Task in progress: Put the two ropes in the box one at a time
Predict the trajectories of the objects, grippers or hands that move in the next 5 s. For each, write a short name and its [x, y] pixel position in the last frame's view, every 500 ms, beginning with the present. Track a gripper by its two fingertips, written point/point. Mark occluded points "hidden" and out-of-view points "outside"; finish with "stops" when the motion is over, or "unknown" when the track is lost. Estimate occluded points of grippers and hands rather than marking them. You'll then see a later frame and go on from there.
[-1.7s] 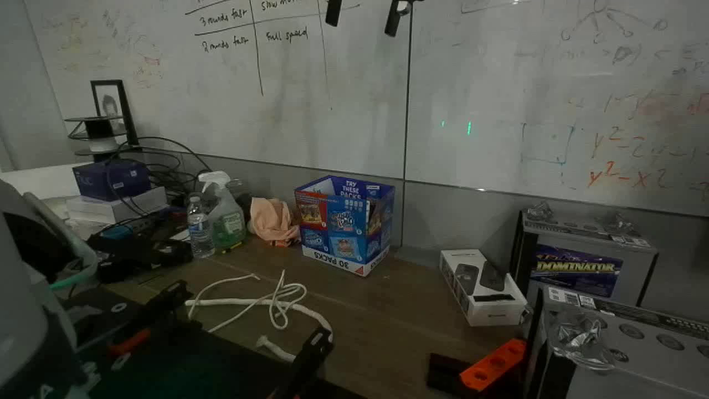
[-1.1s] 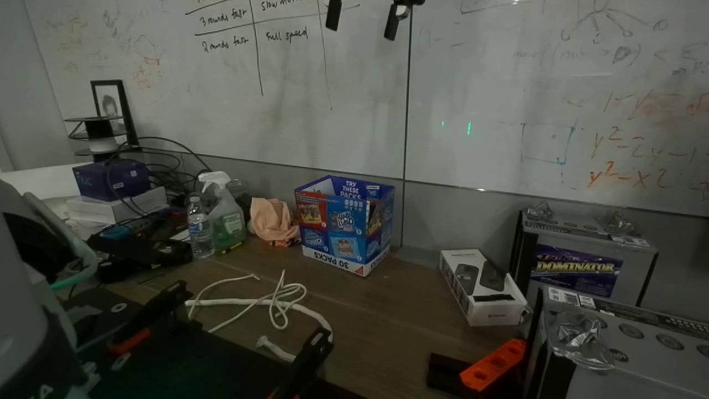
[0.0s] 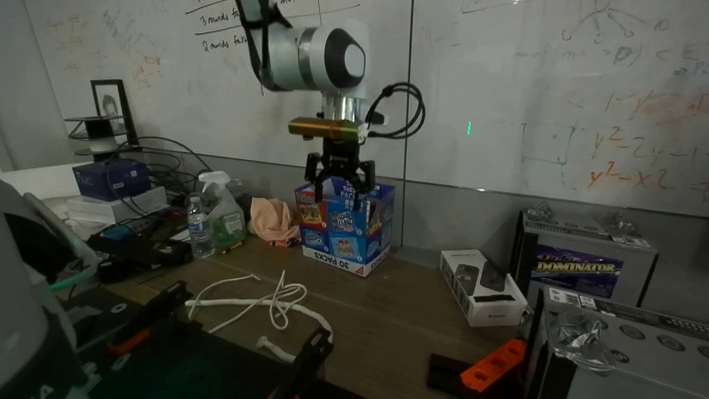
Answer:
gripper: [356, 209]/[320, 203] [348, 233]/[314, 230] [332, 242]/[301, 239] [318, 260]/[289, 255] [309, 278]/[280, 274] [310, 290]/[280, 285] [309, 295]/[279, 291] [310, 299]/[281, 294] [310, 299]/[281, 294] [309, 299]/[284, 295] [302, 301]/[295, 299]

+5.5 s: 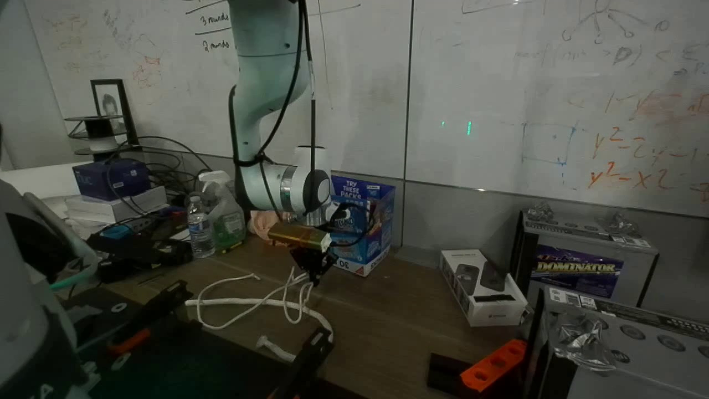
thin white rope: [267, 297] [285, 247] [303, 196] [322, 138] [338, 86] [350, 55] [352, 62] [362, 76] [353, 109] [349, 142] [352, 159]
gripper: [315, 286]/[313, 286] [339, 227]/[337, 226] [334, 156]/[333, 155] [333, 67]/[331, 66] outside outside outside [359, 8]/[358, 8] [356, 53]/[354, 53] [355, 106]/[353, 106] [361, 129]/[359, 129]

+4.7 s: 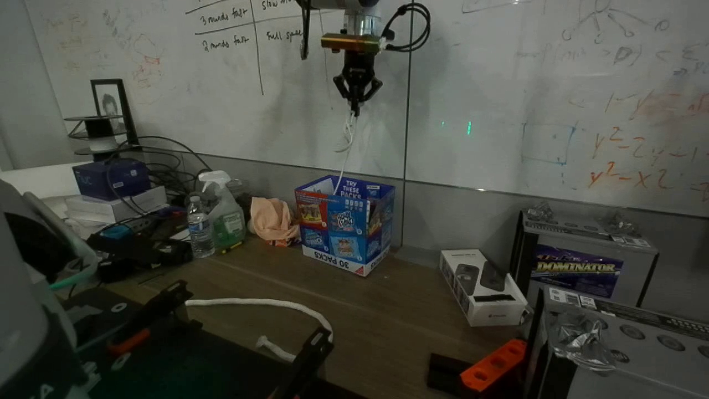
thin white rope: [347, 152] [354, 162] [356, 167] [356, 172] hidden hidden hidden hidden hidden hidden hidden
gripper: [357, 117]/[355, 117] [363, 132]/[361, 132] [362, 137]/[360, 137] [361, 144]/[359, 144] [366, 145]/[349, 144] [374, 136]/[343, 134] [366, 151]/[336, 149] [363, 160]/[335, 157] [354, 166]/[331, 159] [326, 194]/[315, 180] [298, 238]/[302, 217]

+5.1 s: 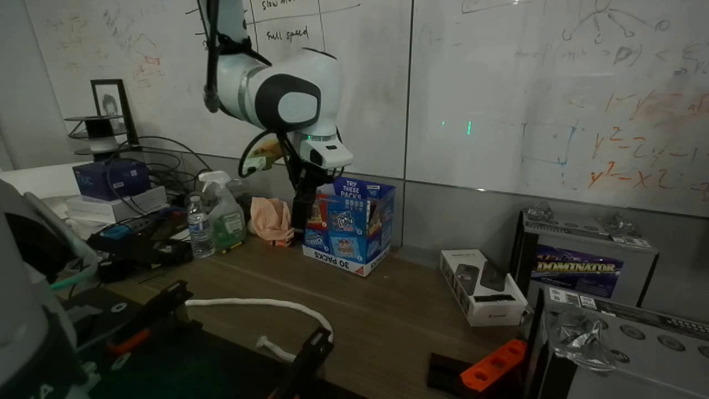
thick white rope: [273, 323] [273, 323] [273, 323] [273, 323] [273, 323] [273, 323] [273, 323] [273, 323] [273, 323] [277, 320] [289, 313]
gripper: [299, 240]/[305, 219] [330, 239]/[339, 220] [313, 267]/[324, 248] [309, 294]/[321, 272] [309, 312]/[321, 288] [303, 318]/[317, 295] [311, 320]/[326, 297] [313, 326]/[326, 302] [316, 323]/[328, 298] [318, 322]/[328, 300] [325, 316]/[329, 307]

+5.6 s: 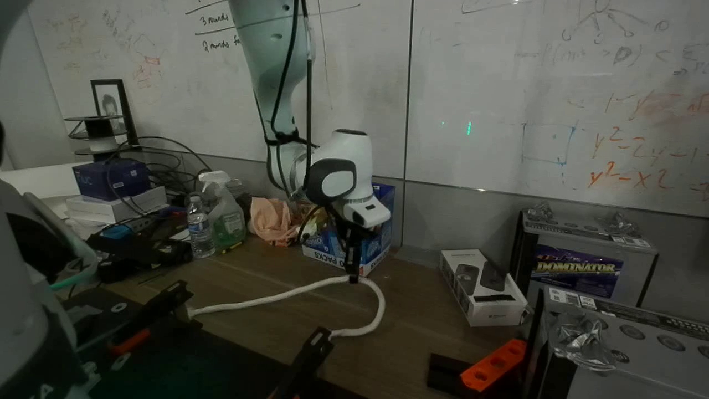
thick white rope: [304, 305] [329, 262] [351, 202] [354, 151] [357, 100] [358, 77] [357, 109] [351, 137] [347, 149] [345, 154] hidden
gripper: [353, 283]/[354, 280] [367, 218]/[366, 216] [353, 145]/[352, 144] [323, 51]/[322, 50] outside [369, 29]/[369, 27] [373, 63]/[372, 61] [358, 87]/[358, 85] [354, 100]/[354, 98] [350, 106]/[348, 101] [353, 112]/[340, 106]

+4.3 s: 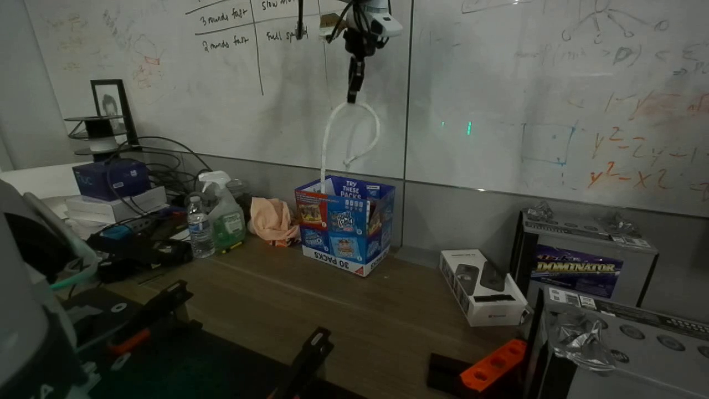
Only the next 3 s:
gripper: [351, 103]/[351, 100] [350, 113]/[343, 106] [364, 96]/[339, 97] [367, 86]/[330, 94] [348, 122]/[311, 120] [349, 117]/[309, 112] [351, 117]/[310, 112]

